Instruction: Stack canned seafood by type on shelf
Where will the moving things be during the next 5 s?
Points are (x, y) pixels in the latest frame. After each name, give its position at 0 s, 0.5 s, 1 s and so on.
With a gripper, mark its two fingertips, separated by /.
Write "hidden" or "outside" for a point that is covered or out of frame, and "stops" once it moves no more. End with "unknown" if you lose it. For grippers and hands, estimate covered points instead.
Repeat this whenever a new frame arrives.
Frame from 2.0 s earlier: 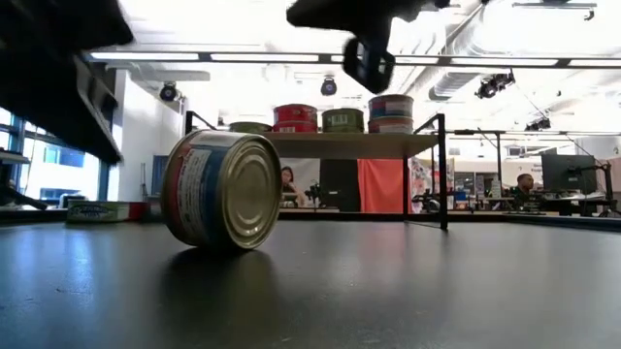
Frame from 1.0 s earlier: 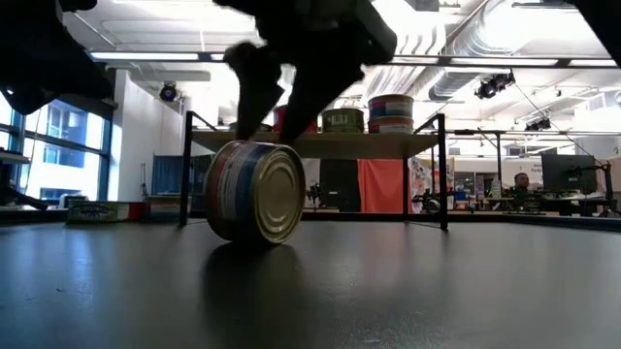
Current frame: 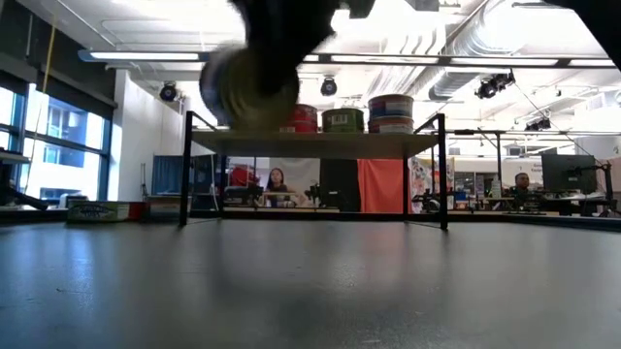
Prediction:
blue, white and red can: (249, 89) (345, 26) (384, 54) (391, 75) (392, 83) (393, 83) (394, 82) (393, 83) stops
right gripper: (243, 89)/(268, 99) (340, 28)/(351, 39) (383, 52)/(390, 59) (390, 75)/(395, 84) (390, 81)/(397, 89) (392, 81)/(399, 90) (393, 80)/(401, 92) (394, 80)/(401, 92) (395, 78)/(400, 90) (393, 47)/(398, 56) (384, 12)/(387, 16)

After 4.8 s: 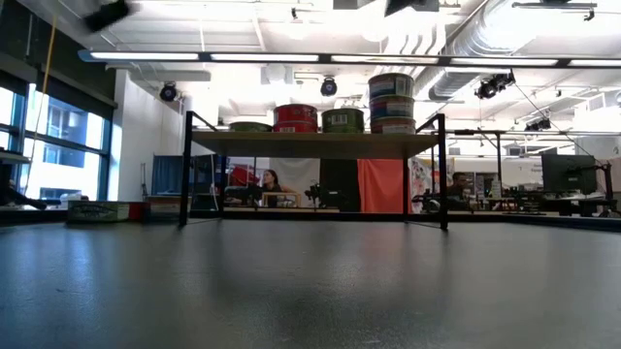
red tuna can: hidden hidden hidden (93, 233) (254, 226) (255, 226) (255, 226) (237, 226) (250, 223) (241, 204) (233, 185)
left gripper: outside outside outside (115, 199)/(127, 196) (277, 188)/(282, 184) (212, 100)/(218, 94) (211, 157)/(218, 153) (212, 202)/(219, 199) (221, 201)/(229, 198) (186, 198)/(194, 194) (151, 195)/(159, 191)
right gripper: (384, 12)/(387, 16) outside outside outside (522, 56)/(525, 63) (404, 68)/(408, 73) (350, 178)/(357, 184) (302, 217)/(312, 223) (302, 203)/(312, 210) (254, 102)/(263, 108) (207, 1)/(215, 6)

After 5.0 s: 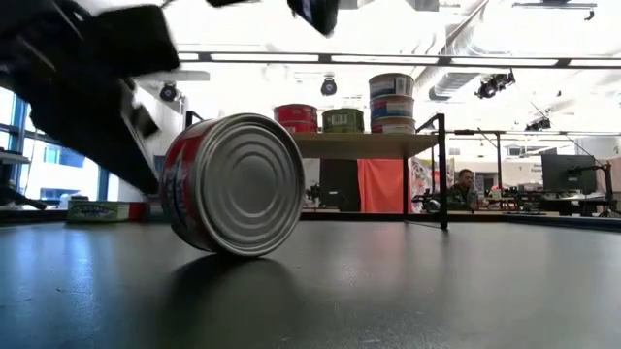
red tuna can: (233, 185) (246, 187) (273, 189) (296, 189) (261, 60) (265, 48) (283, 73) (297, 94) stops
left gripper: (151, 195)/(159, 191) (132, 112)/(140, 107) (135, 110)/(143, 103) (117, 79)/(125, 72) (111, 51)/(118, 44) outside outside outside outside outside outside
right gripper: (207, 1)/(215, 6) (224, 7)/(232, 14) (253, 111)/(290, 123) (277, 169)/(304, 182) (250, 51)/(263, 62) (258, 43)/(267, 52) (278, 72)/(285, 81) (293, 95)/(298, 104) (294, 93)/(294, 103) (294, 91)/(290, 102) (289, 77)/(285, 85)

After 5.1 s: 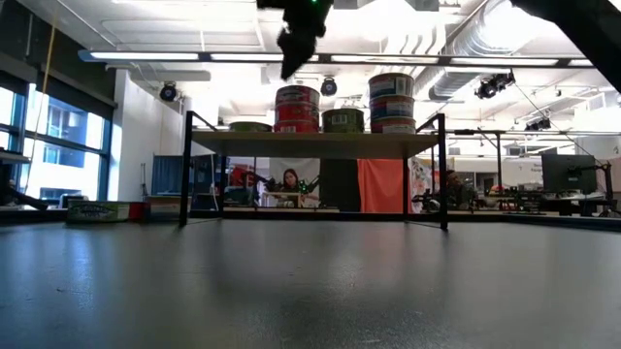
red tuna can: (297, 98) (297, 98) (297, 98) (297, 98) (297, 98) (297, 98) (301, 99) (307, 99) stops
wooden shelf with black frame: (314, 165) (314, 165) (314, 165) (314, 165) (314, 165) (314, 165) (319, 165) (325, 166) (329, 167) stops
left gripper: outside outside (58, 165)/(62, 164) (87, 175)/(91, 174) (116, 186)/(120, 185) (82, 179)/(85, 178) (79, 190)/(83, 189) (90, 200)/(94, 200) (99, 204)/(104, 204) stops
right gripper: (287, 74)/(284, 80) (342, 37)/(344, 43) (402, 30)/(405, 34) (410, 24)/(414, 28) (419, 17)/(424, 22) (413, 19)/(418, 24) (408, 15)/(413, 19) (404, 11)/(409, 16) stops

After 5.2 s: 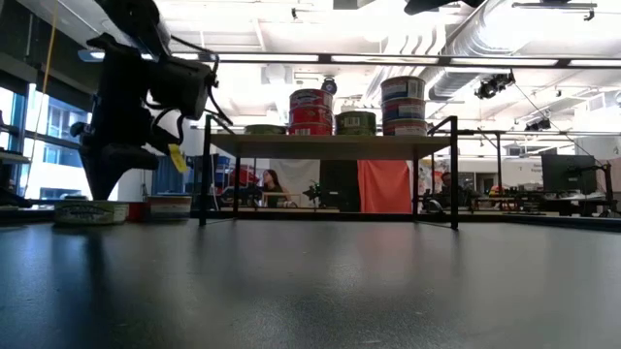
green albacore tuna can: (90, 213) (75, 215) (152, 222) (290, 229) (340, 231) (340, 231) (339, 231) (332, 231) (300, 210) (268, 189) (257, 195)
left gripper: (97, 204)/(103, 204) (78, 202)/(86, 202) (160, 201)/(173, 200) (298, 201)/(310, 199) (320, 176)/(330, 172) (281, 146)/(289, 138) (280, 186)/(289, 178) (289, 200)/(297, 195) (196, 199)/(204, 192) (102, 198)/(111, 189) (100, 165)/(108, 156)
right gripper: (405, 11)/(409, 15) (408, 9)/(413, 13) (432, 9)/(438, 14) (508, 20)/(514, 26) (514, 87)/(523, 93) (459, 180)/(471, 187) (407, 232)/(421, 242) (396, 238)/(410, 247) (322, 129)/(334, 140) (248, 21)/(258, 32) (238, 26)/(247, 36)

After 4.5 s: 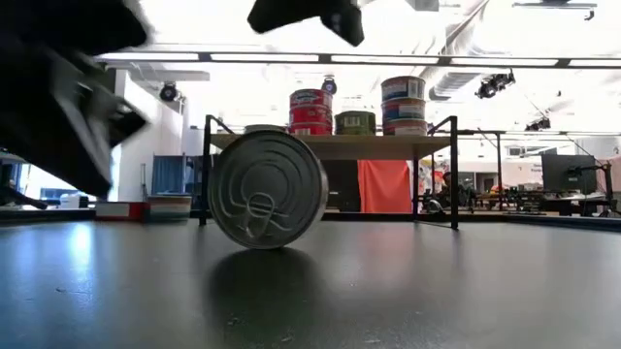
green albacore tuna can: (268, 189) (257, 195) (246, 201) (236, 207) (196, 236) (196, 236) (198, 232) (194, 214) (185, 183) (168, 178) (153, 180)
left gripper: (102, 198)/(111, 189) (100, 165)/(108, 156) (97, 132)/(106, 124) (95, 99)/(104, 91) (101, 93)/(109, 85) (149, 100)/(159, 90) (156, 191)/(165, 185) (147, 187)/(158, 181) (127, 207)/(138, 199) (119, 232)/(131, 225) (118, 253)/(131, 247)
right gripper: (248, 21)/(258, 32) (238, 26)/(247, 36) (227, 31)/(236, 40) (216, 36)/(225, 44) (271, 53)/(280, 61) (375, 174)/(387, 182) (307, 221)/(325, 233) (275, 180)/(293, 192) (234, 111)/(250, 125) (202, 92)/(217, 106) (189, 79)/(203, 93)

